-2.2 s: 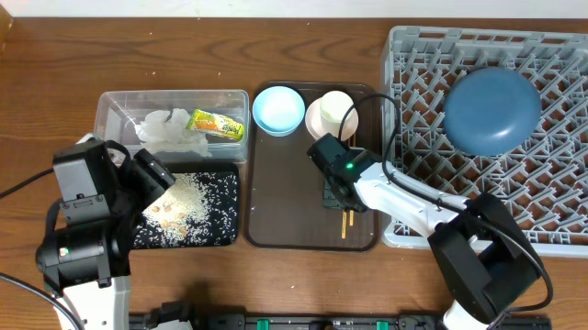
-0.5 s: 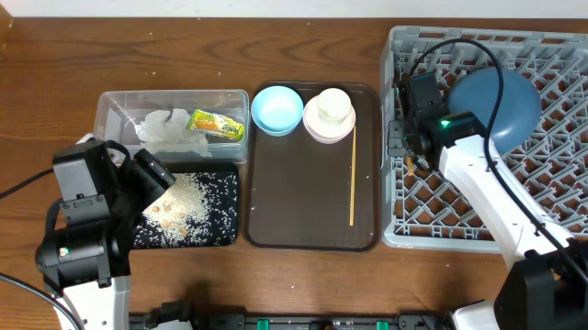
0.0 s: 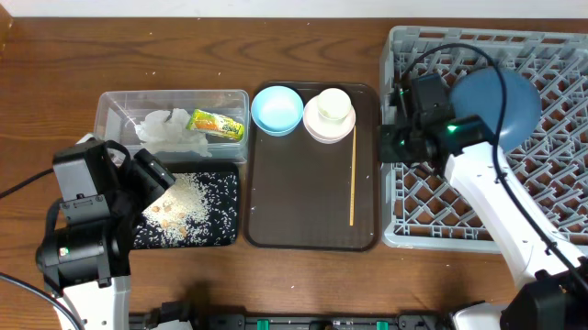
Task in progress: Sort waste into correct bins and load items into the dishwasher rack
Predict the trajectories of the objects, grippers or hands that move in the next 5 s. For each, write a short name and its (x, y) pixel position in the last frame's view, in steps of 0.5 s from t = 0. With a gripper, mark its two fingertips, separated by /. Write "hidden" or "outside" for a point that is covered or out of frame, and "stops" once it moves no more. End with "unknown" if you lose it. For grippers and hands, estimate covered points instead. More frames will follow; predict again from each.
wooden chopstick: (353, 176) (353, 176) (353, 176) (350, 176) (367, 163) (396, 141) (424, 119) (404, 136) (396, 142) stops
robot's right gripper: (378, 146)/(386, 146) (338, 175)/(350, 174) (346, 189)/(358, 188) (348, 188)/(350, 188) (360, 184)/(360, 184) (424, 132)/(424, 132) (423, 139)/(423, 139) (411, 146)/(417, 146) (388, 140)/(396, 140) (347, 75)/(362, 72) (321, 100)/(330, 96)

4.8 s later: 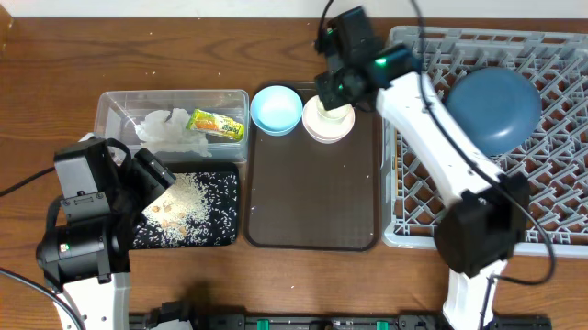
white cup: (334, 106) (334, 106) hidden hidden hidden (398, 47) (391, 57) (388, 65) (398, 61) (406, 72) (408, 81)
robot's right gripper: (324, 93)/(334, 90) (315, 103)/(324, 98) (317, 114)/(323, 111) (322, 118)/(323, 117) (321, 108)/(321, 108) (391, 49)/(391, 49) (401, 57)/(401, 57) (399, 69)/(399, 69) (404, 74)/(404, 74) (421, 93)/(421, 93) (436, 90)/(436, 90)

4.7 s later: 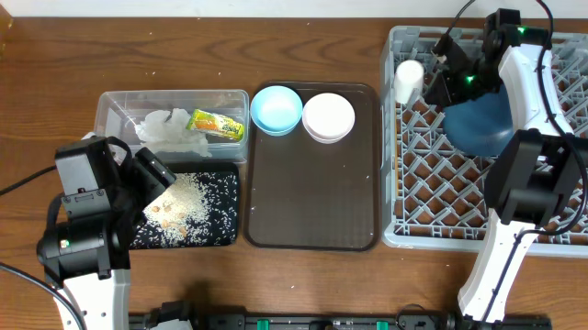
pink bowl: (329, 118) (329, 118) (329, 118) (328, 120) (328, 124) (342, 114) (378, 93) (408, 106) (413, 114) (414, 122) (419, 138)
robot's right gripper: (427, 101)/(427, 101) (412, 75)/(417, 73) (313, 129)/(323, 122) (306, 140)/(314, 133) (312, 142)/(312, 142) (313, 142)/(313, 142) (371, 107)/(371, 107) (413, 111)/(413, 111) (413, 119)/(413, 119) (414, 131)/(414, 131) (431, 140)/(433, 141)

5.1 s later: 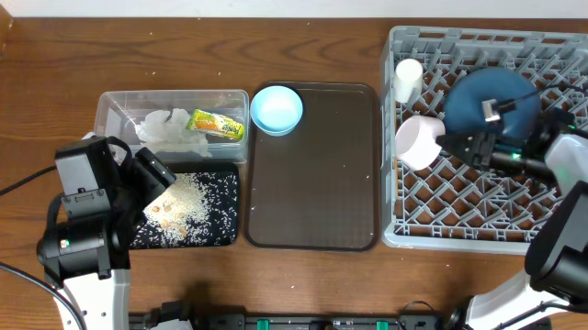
light blue bowl: (277, 111) (277, 111) (277, 111) (277, 111) (277, 111) (277, 111) (274, 110) (274, 116) (306, 86) (356, 42) (430, 46)
robot's right gripper: (438, 139)/(442, 144) (467, 110)/(482, 116) (353, 122)/(379, 108) (282, 144)/(302, 122) (279, 144)/(289, 131) (283, 142)/(287, 136) (270, 138)/(274, 128) (274, 144)/(277, 138) (274, 138)/(274, 138) (351, 50)/(351, 50) (445, 47)/(446, 46)

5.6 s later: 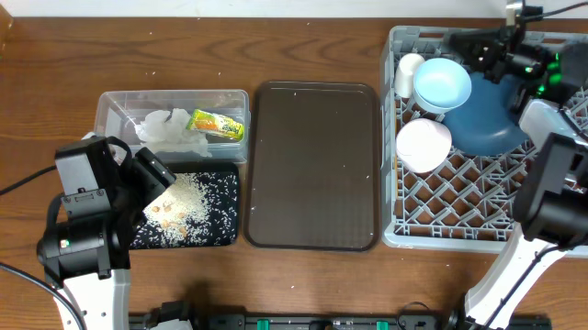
light blue bowl: (442, 85) (442, 85) (442, 85) (442, 85) (442, 85) (442, 85) (442, 85) (441, 86) (436, 80) (432, 60) (433, 42)
robot's right gripper: (453, 37)/(454, 35) (468, 5)/(467, 5) (458, 17)/(459, 19) (410, 48)/(457, 38) (404, 94)/(415, 90) (405, 103)/(417, 99) (414, 78)/(425, 74) (416, 101)/(424, 97) (417, 91)/(417, 91) (415, 63)/(415, 63) (448, 17)/(448, 17)

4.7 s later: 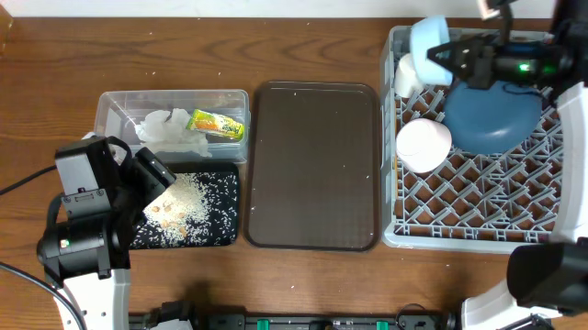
light blue bowl: (431, 50) (435, 36) (439, 22) (437, 31) (432, 33) (435, 36) (445, 45) (448, 56) stops
robot's right gripper: (432, 50)/(432, 50) (449, 8)/(449, 8) (446, 22)/(446, 22) (443, 28)/(443, 28) (438, 27)/(438, 27) (444, 28)/(444, 29) (481, 29)/(479, 33) (521, 29)/(518, 34) (486, 38)/(515, 50) (430, 100)/(481, 99) (430, 100)/(482, 99)

